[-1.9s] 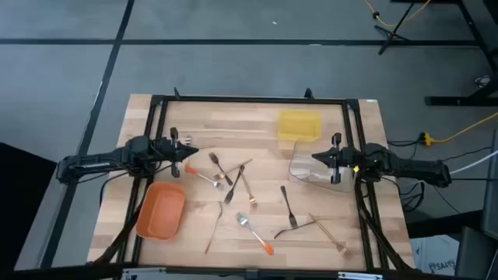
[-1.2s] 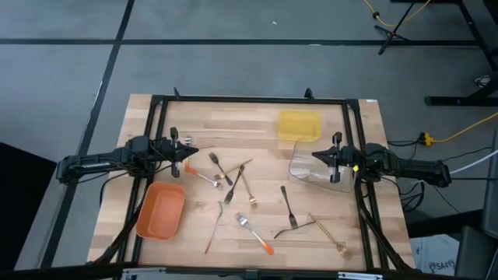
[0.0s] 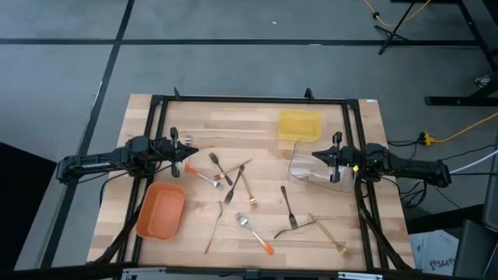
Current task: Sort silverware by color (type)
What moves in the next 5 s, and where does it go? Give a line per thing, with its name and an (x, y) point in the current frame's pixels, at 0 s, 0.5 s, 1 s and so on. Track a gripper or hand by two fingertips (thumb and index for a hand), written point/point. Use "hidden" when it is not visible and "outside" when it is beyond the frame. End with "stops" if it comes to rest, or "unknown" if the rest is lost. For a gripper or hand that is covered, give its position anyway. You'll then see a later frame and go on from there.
robot's right gripper: (312, 154)/(312, 154) (312, 154)/(312, 154) (314, 151)/(314, 151) (317, 156)/(316, 148) (328, 161)/(325, 150) (318, 165)/(313, 153) (301, 170)/(297, 158) (288, 184)/(282, 173) (287, 204)/(280, 196) (292, 208)/(283, 203) (293, 208)/(284, 204)

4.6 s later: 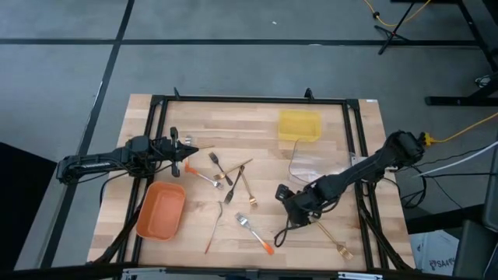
dark metal fork: hidden hidden (289, 207) (289, 207) (289, 207) (293, 207) (285, 207) (278, 208) (271, 208) (256, 180) (247, 162)
robot's right gripper: (292, 208)/(283, 203) (293, 208)/(284, 204) (295, 211)/(285, 207) (295, 211)/(286, 208) (294, 211)/(289, 209) (292, 211)/(290, 210) (291, 210)/(291, 210) (284, 213)/(284, 213) (269, 211)/(269, 211) (264, 176)/(264, 176) (278, 136)/(278, 136)

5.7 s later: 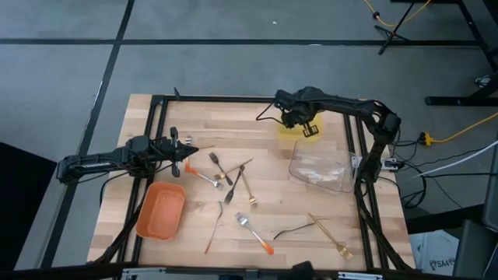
human hand: outside outside outside (313, 278)/(318, 275) (313, 278)/(318, 275) (310, 278)/(314, 272) (308, 278)/(310, 268) (308, 278)/(312, 271) (309, 278)/(313, 271) outside outside
robot's right gripper: (303, 118)/(303, 118) (297, 124)/(297, 124) (295, 126)/(295, 126) (295, 127)/(295, 127) (295, 126)/(295, 126) (295, 126)/(295, 126) (294, 128)/(291, 122) (295, 128)/(292, 122) (296, 126)/(294, 120) (289, 128)/(286, 121) (250, 141)/(248, 133)

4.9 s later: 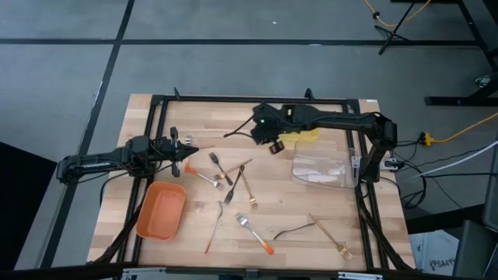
robot's right gripper: (258, 135)/(255, 128) (232, 155)/(230, 148) (231, 168)/(229, 161) (233, 171)/(230, 165) (232, 171)/(230, 165) (232, 171)/(230, 165) (233, 172)/(231, 167) (233, 171)/(232, 170) (233, 170)/(232, 170) (240, 164)/(240, 164) (262, 162)/(262, 162)

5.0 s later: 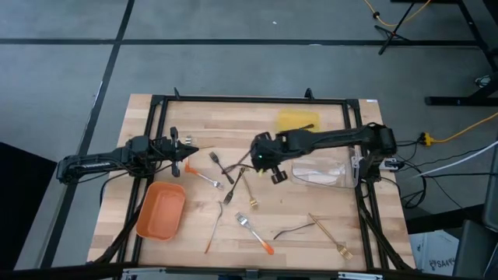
robot's right gripper: (262, 162)/(262, 162) (285, 171)/(285, 171) (317, 165)/(317, 165) (321, 171)/(321, 170) (317, 169)/(317, 169) (318, 163)/(318, 163) (318, 166)/(318, 166) (320, 169)/(320, 169) stops

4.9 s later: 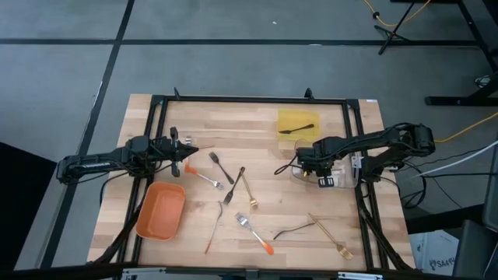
robot's left gripper: (199, 149)/(199, 149) (198, 147)/(198, 147) (191, 145)/(191, 145) (199, 149)/(199, 149) (221, 168)/(221, 168) (225, 170)/(225, 172) (212, 170)/(213, 175) (209, 177)/(209, 181) (208, 179)/(208, 182) (209, 180)/(209, 180) (224, 178)/(224, 178)
robot's right gripper: (320, 172)/(320, 167) (320, 169)/(320, 163) (323, 164)/(322, 158) (320, 159)/(320, 153) stops

